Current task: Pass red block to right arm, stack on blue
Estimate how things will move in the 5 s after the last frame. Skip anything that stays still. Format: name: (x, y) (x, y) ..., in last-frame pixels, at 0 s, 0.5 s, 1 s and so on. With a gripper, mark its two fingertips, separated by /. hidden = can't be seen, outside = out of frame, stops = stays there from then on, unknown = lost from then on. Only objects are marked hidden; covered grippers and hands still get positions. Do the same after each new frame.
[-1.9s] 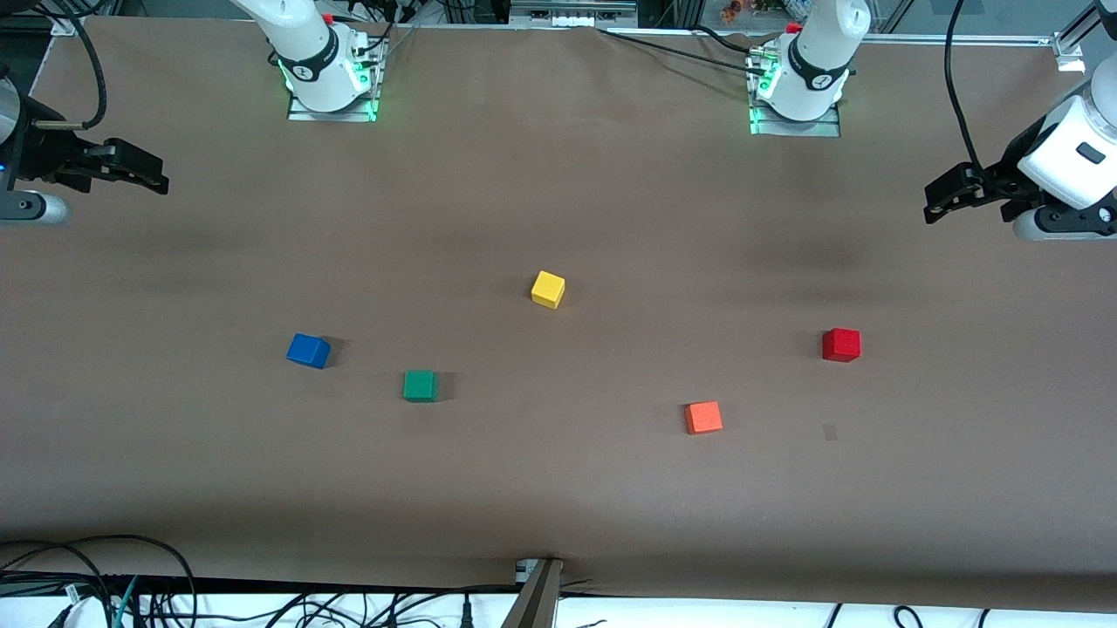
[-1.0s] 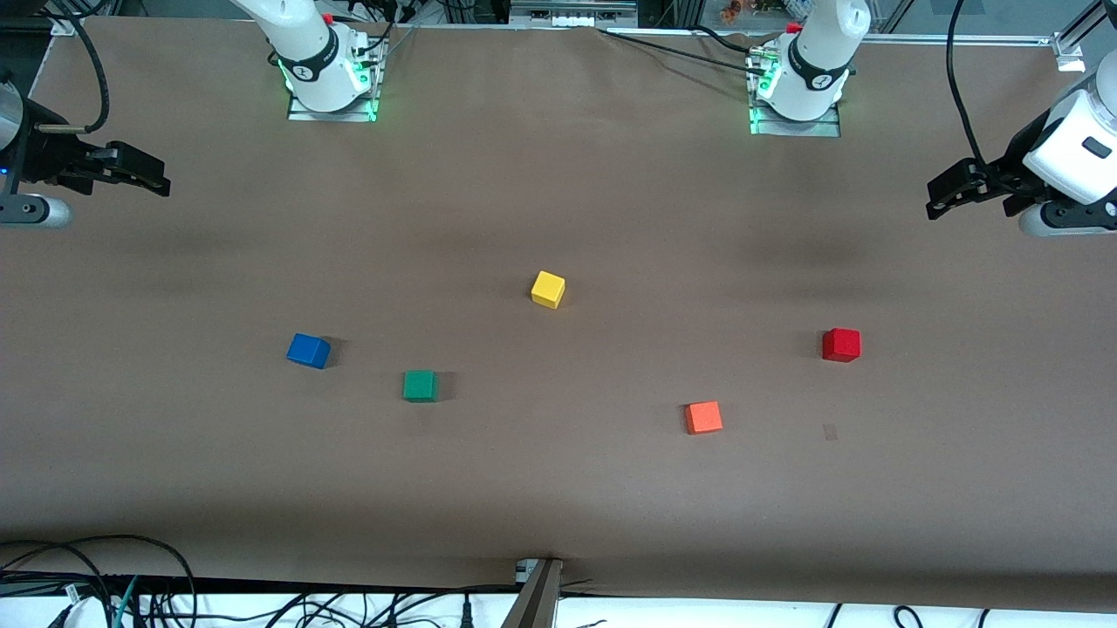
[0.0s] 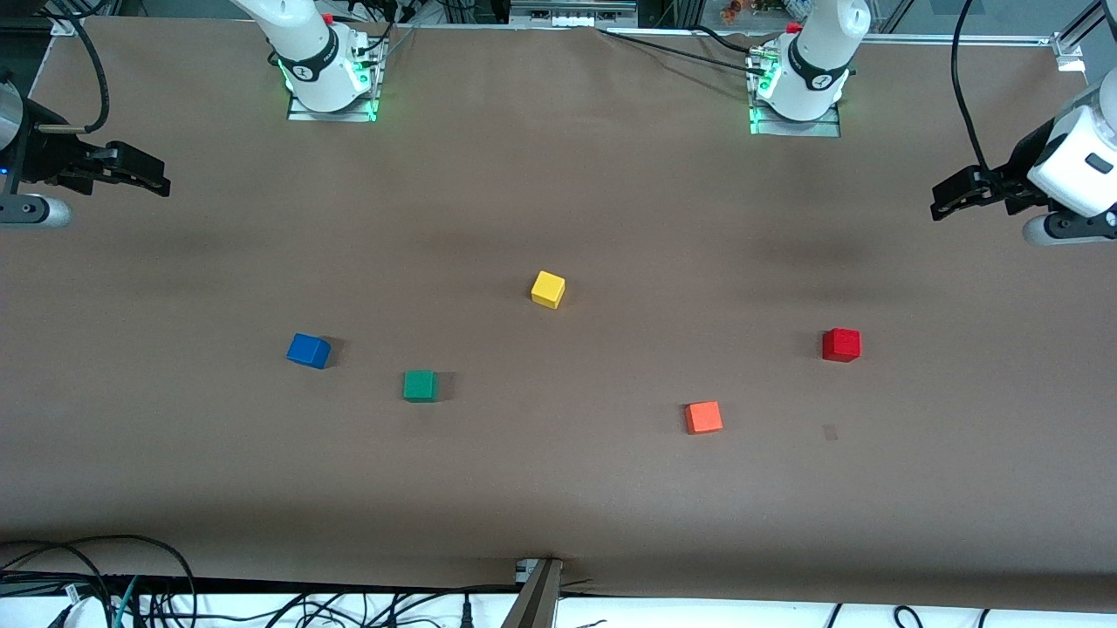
red block: (841, 345) (841, 345) (841, 345) (841, 345) (841, 345) (841, 345) (845, 351) (851, 362) (829, 369) (781, 373) (706, 363)
robot's left gripper: (936, 212)/(1004, 208) (926, 231)/(990, 225) (892, 272)/(951, 269) (854, 312)/(907, 312) (830, 334)/(878, 334) (818, 341)/(862, 341) (843, 348)/(871, 357) (831, 351)/(857, 367) (827, 352)/(843, 378) (778, 356)/(785, 389) (697, 344)/(696, 379)
robot's right gripper: (94, 188)/(164, 190) (94, 188)/(164, 190) (94, 188)/(164, 190) (94, 188)/(164, 190) (93, 188)/(164, 190) (93, 188)/(164, 190) (94, 189)/(164, 190) (140, 213)/(203, 212) (224, 233)/(271, 227) (318, 244)/(335, 230) (400, 274)/(397, 268)

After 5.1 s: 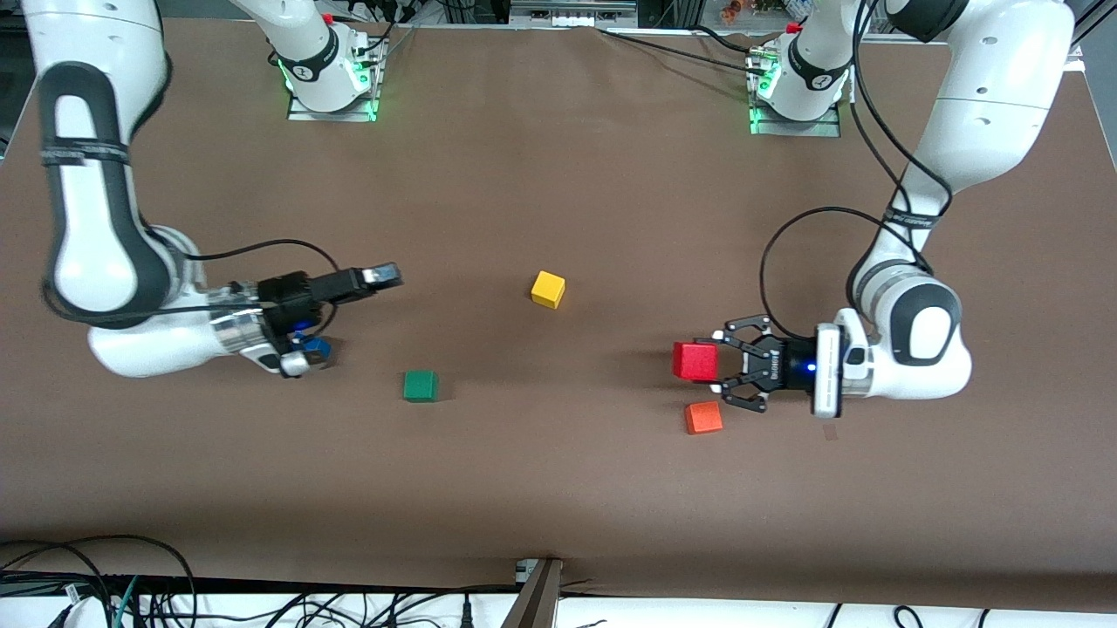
red block: (695, 361) (599, 310) (542, 284) (546, 292) (547, 299) (503, 311) (417, 331) (340, 345) (305, 342) (298, 344) (291, 346)
robot's left gripper: (687, 340)/(684, 375) (583, 283)/(573, 319) (544, 266)/(534, 302) (545, 270)/(536, 306) (550, 282)/(541, 318) (550, 282)/(542, 322) (594, 293)/(582, 354) (721, 332)/(715, 394) (831, 335)/(838, 393) (938, 325)/(972, 377) (1020, 275)/(1083, 319)
robot's right gripper: (415, 277)/(412, 272) (499, 292)/(502, 288) (504, 282)/(510, 283) (523, 286)/(539, 290) (546, 295)/(561, 298) (544, 299)/(557, 301) (454, 337)/(476, 337) (309, 344)/(338, 341) (288, 338)/(316, 338) (271, 340)/(300, 343) (272, 343)/(300, 346)

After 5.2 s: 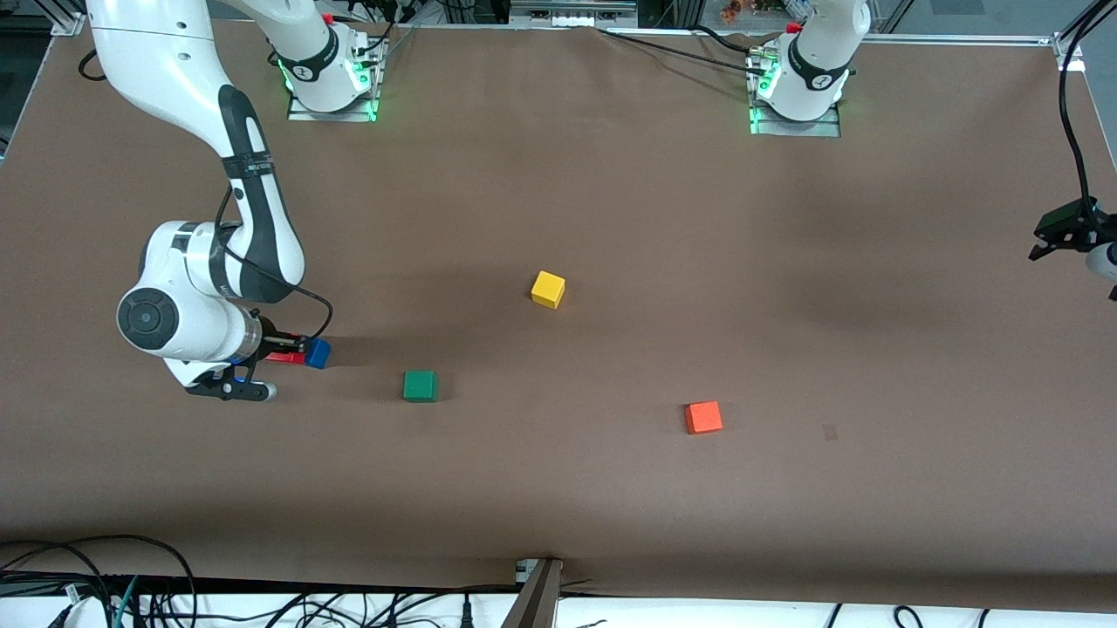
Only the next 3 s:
robot's left gripper: (1036, 254)/(1111, 290) (1036, 244)/outside (1029, 245)/(1115, 268) (1006, 242)/(1091, 268) (945, 200)/(1030, 209) (964, 231)/(1038, 237) (936, 227)/(1010, 235)
robot's right gripper: (274, 344)/(302, 347) (277, 342)/(305, 346) (266, 345)/(310, 350) (208, 335)/(264, 337) (144, 278)/(207, 276) (92, 234)/(159, 229) (76, 181)/(149, 173)

